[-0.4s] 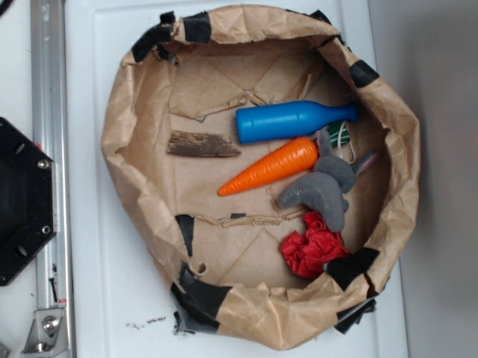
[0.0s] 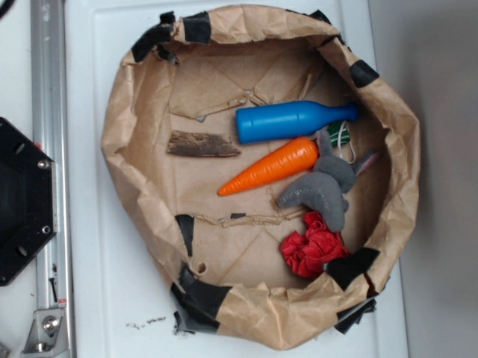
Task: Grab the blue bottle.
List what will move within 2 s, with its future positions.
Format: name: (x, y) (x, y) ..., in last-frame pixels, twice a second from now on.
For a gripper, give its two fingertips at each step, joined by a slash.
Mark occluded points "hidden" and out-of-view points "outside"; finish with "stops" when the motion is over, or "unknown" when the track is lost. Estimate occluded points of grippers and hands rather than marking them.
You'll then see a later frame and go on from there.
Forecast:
orange toy carrot: (274, 166) (274, 166) (277, 165) (263, 169) (252, 168)
gray plush rabbit: (326, 184) (326, 184) (326, 186) (332, 184) (336, 183)
brown wood piece: (202, 144) hidden (202, 144) (196, 145) (193, 145)
robot's right gripper: outside (206, 79)/(200, 173) (276, 71)/(264, 135) (285, 56)/(270, 107) (262, 51)/(251, 113)

